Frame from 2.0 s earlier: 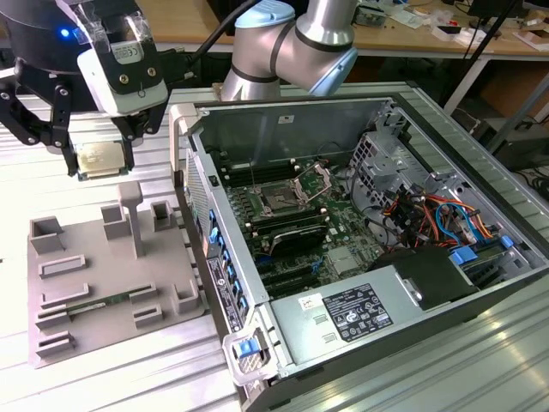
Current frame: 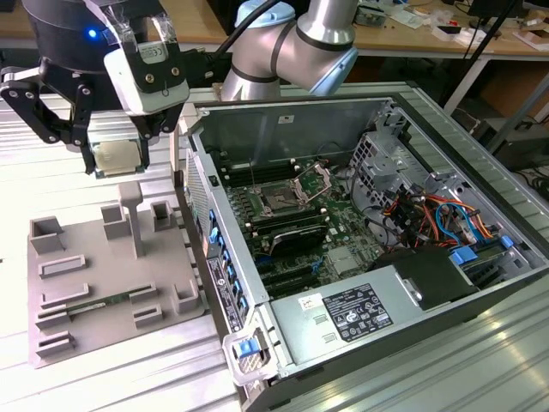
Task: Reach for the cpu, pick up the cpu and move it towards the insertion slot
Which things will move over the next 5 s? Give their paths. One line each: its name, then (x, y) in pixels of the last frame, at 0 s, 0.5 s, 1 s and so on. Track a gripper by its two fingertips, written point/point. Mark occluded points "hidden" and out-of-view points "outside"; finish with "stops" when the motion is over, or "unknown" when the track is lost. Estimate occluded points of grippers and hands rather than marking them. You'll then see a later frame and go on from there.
square silver CPU chip: (118, 158) (122, 157) (126, 157) (130, 157) (135, 156) (138, 156) (142, 156) (146, 155) (149, 154) (152, 154) (156, 154)
gripper: (141, 160)/(95, 165) (145, 159)/(98, 165) (148, 159)/(103, 164) (153, 158)/(108, 164) (158, 158)/(113, 163) (161, 157)/(117, 163) (165, 157)/(121, 162) (169, 157)/(125, 162) (172, 156)/(129, 162) (175, 156)/(132, 161) (178, 156)/(136, 161)

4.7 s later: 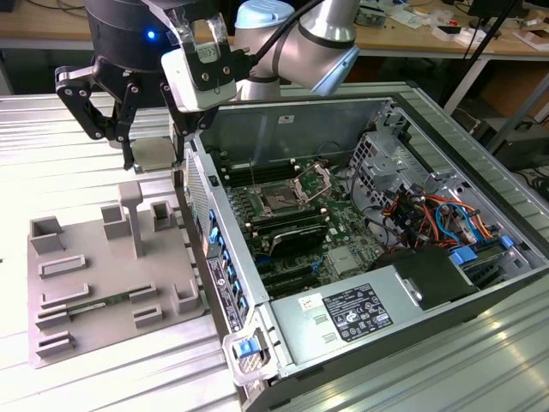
square silver CPU chip: (154, 154) (157, 154) (161, 154) (165, 154) (168, 153) (172, 153) (176, 152) (179, 152) (182, 152) (186, 151) (190, 150)
gripper: (176, 156)/(133, 161) (179, 155)/(137, 161) (182, 155)/(140, 160) (186, 155)/(143, 160) (189, 154)/(148, 159) (192, 154)/(151, 159) (196, 154)/(155, 159) (199, 153)/(158, 158) (202, 153)/(161, 158) (205, 153)/(165, 157) (209, 152)/(169, 157)

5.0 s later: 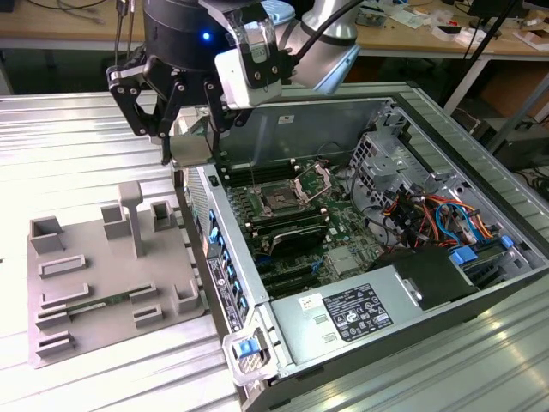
square silver CPU chip: (190, 150) (195, 150) (200, 149) (204, 149) (208, 149) (213, 148) (220, 148) (232, 146) (243, 145) (247, 145) (250, 144)
gripper: (209, 152)/(169, 157) (213, 152)/(173, 157) (218, 151)/(179, 156) (221, 151)/(182, 156) (225, 150)/(186, 155) (229, 150)/(190, 155) (233, 149)/(196, 154) (250, 148)/(213, 152) (258, 147)/(223, 151) (261, 146)/(225, 151) (265, 146)/(230, 150)

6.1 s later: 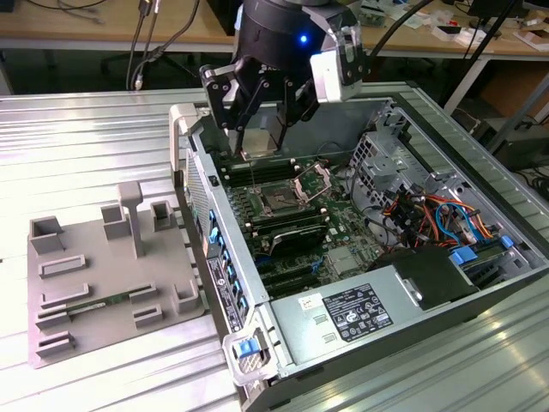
square silver CPU chip: (258, 143) (262, 143) (265, 143) (268, 142) (271, 142) (274, 142) (279, 141) (283, 141) (287, 140) (291, 140) (294, 140)
gripper: (272, 145)/(237, 149) (274, 145)/(240, 149) (277, 144)/(243, 149) (281, 144)/(247, 148) (284, 144)/(251, 148) (288, 143)/(255, 147) (291, 143)/(259, 147) (295, 143)/(262, 147) (298, 142)/(266, 146) (302, 142)/(270, 146) (306, 142)/(274, 145)

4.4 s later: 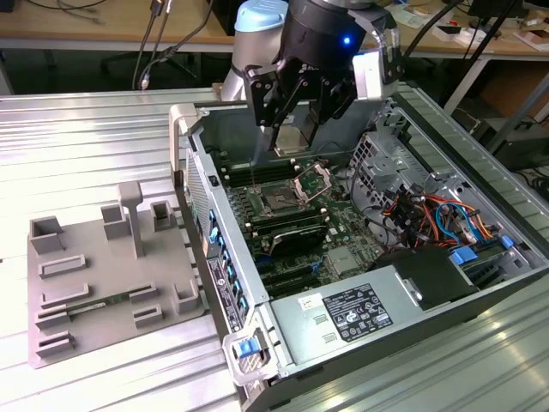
square silver CPU chip: (290, 140) (293, 140) (297, 140) (300, 139) (304, 139) (307, 138) (310, 138) (312, 138) (315, 138) (318, 138) (321, 137)
gripper: (302, 142)/(270, 146) (305, 142)/(273, 145) (308, 141)/(277, 145) (311, 141)/(280, 145) (315, 140)/(284, 144) (318, 140)/(287, 144) (320, 140)/(290, 144) (322, 140)/(292, 143) (325, 139)/(295, 143) (327, 139)/(297, 143) (330, 139)/(300, 143)

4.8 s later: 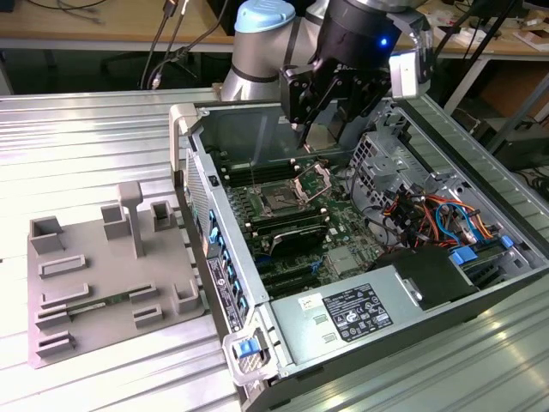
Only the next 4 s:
square silver CPU chip: (320, 137) (322, 137) (325, 137) (327, 136) (329, 136) (332, 136) (334, 136) (339, 136) (342, 135)
gripper: (329, 139)/(299, 143) (331, 139)/(301, 142) (334, 138)/(304, 142) (336, 138)/(307, 142) (338, 138)/(309, 142) (340, 138)/(312, 141) (343, 137)/(314, 141) (346, 137)/(318, 141) (349, 137)/(321, 140)

